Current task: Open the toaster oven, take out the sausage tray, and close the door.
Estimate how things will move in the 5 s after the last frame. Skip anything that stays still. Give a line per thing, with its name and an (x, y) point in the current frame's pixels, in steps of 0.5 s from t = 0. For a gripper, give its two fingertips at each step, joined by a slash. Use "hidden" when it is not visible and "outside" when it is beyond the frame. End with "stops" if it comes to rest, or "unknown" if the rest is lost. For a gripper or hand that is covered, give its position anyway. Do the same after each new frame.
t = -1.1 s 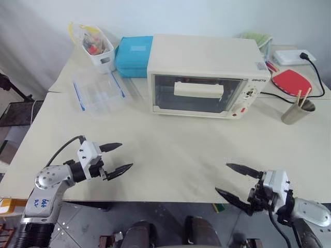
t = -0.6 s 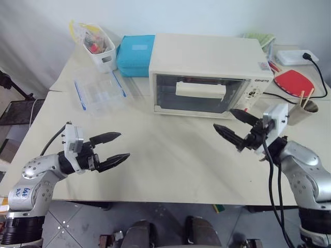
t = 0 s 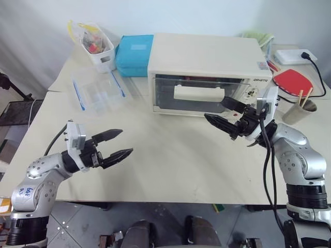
glass oven door with white handle: (197, 97) (194, 114) (198, 114) (193, 129) (189, 135) stops
ridged metal baking tray: hidden (195, 76) (198, 76) (199, 77) (197, 77) (195, 77) (192, 81) (190, 88) (189, 95) (186, 111) (181, 123)
red sausage: (187, 74) (185, 74) (188, 74) (189, 75) (188, 75) (185, 75) (183, 79) (181, 85) (179, 91) (175, 107) (165, 121)
red sausage: (203, 78) (201, 79) (204, 79) (205, 80) (203, 80) (201, 80) (200, 84) (200, 91) (201, 99) (200, 116) (195, 130)
left gripper: (123, 130)/(133, 149) (134, 100)/(140, 109) (160, 92)/(161, 95) (167, 118)/(167, 120) (162, 133)/(165, 140) (147, 130)/(157, 144) (142, 117)/(155, 133) (148, 102)/(161, 117) (153, 87)/(166, 101) (150, 101)/(156, 110) (151, 125)/(148, 128)
right gripper: (219, 99)/(204, 114) (211, 125)/(200, 150) (213, 126)/(201, 152) (247, 135)/(230, 157) (232, 109)/(211, 130) (196, 86)/(186, 99) (189, 89)/(186, 95) (189, 98)/(188, 102) (190, 106)/(189, 110) (188, 122)/(188, 125) (182, 133)/(184, 137)

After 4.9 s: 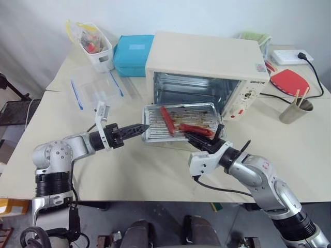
glass oven door with white handle: (187, 134) (187, 134) (187, 134) (188, 134) (189, 135) (193, 119) (199, 99) (204, 95) (203, 96) (200, 96) (197, 97)
ridged metal baking tray: (183, 123) (177, 124) (173, 123) (157, 128) (121, 142) (108, 138) (102, 133) (121, 136) (146, 143) (164, 147) (183, 151)
red sausage: (168, 120) (160, 122) (160, 119) (147, 127) (113, 146) (101, 143) (96, 141) (110, 143) (139, 148) (170, 150) (201, 153)
red sausage: (196, 130) (192, 130) (189, 130) (173, 134) (139, 142) (129, 133) (124, 126) (140, 135) (164, 148) (183, 154) (202, 160)
left gripper: (149, 126)/(147, 129) (153, 126)/(151, 129) (153, 127)/(152, 130) (137, 133)/(136, 137) (104, 151)/(104, 155) (96, 149)/(96, 153) (92, 146)/(94, 150) (107, 146)/(107, 150) (127, 149)/(126, 153) (143, 149)/(141, 152) (159, 149)/(156, 152)
right gripper: (184, 133)/(185, 136) (179, 134)/(181, 137) (177, 134)/(179, 140) (190, 137)/(192, 144) (226, 143)/(226, 145) (235, 126)/(234, 128) (237, 108)/(236, 110) (243, 130)/(237, 145) (251, 143)/(241, 168) (255, 149)/(244, 175) (259, 156)/(246, 182)

